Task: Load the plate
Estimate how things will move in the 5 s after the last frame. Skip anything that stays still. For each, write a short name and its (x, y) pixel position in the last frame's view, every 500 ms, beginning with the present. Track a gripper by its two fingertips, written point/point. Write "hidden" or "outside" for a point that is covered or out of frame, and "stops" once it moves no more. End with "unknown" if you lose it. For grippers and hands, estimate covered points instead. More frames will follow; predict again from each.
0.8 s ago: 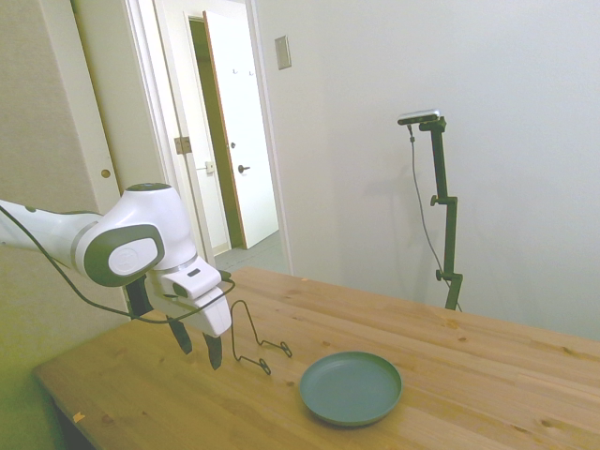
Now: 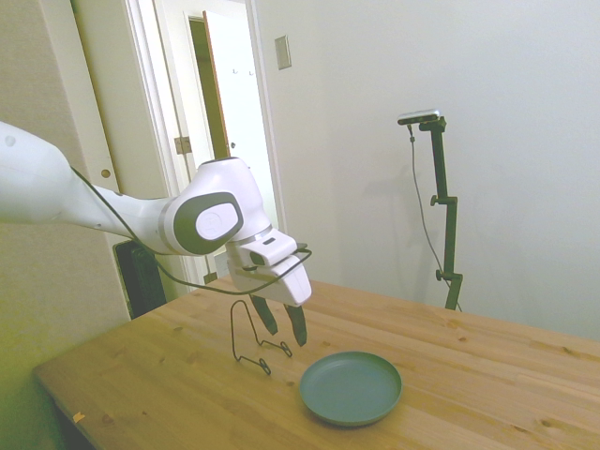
green plate: (351, 389) (351, 389) (351, 389) (351, 389) (351, 389) (351, 389) (351, 390) (339, 386) (309, 359) (275, 327) (247, 301)
gripper: (297, 339)/(272, 329) (311, 345)/(287, 339) (320, 366)/(297, 362) (321, 371)/(299, 367) (325, 369)/(303, 366) (321, 370)/(304, 368) (317, 374)/(310, 373) (307, 364)/(307, 364) (263, 306)/(263, 306) (227, 271)/(227, 271) (225, 266)/(225, 266)

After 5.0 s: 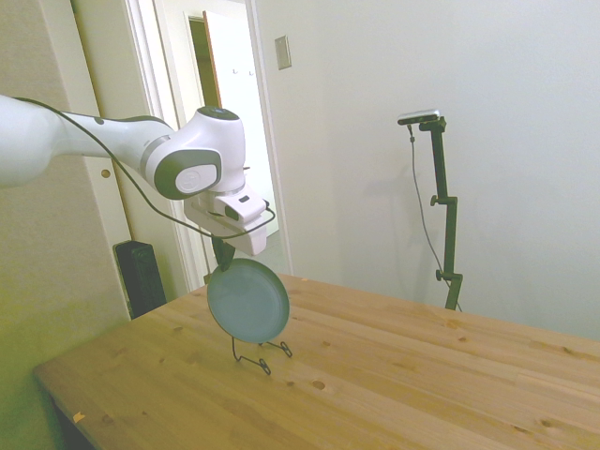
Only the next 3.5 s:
green plate: (247, 301) (244, 292) (245, 297) (248, 304) (252, 311) (253, 315) (252, 316) (251, 320)
gripper: (225, 266)/(225, 266) (223, 254)/(223, 254) (230, 263)/(230, 263) (232, 268)/(232, 268) (235, 275)/(235, 275) (236, 279)/(236, 279) stops

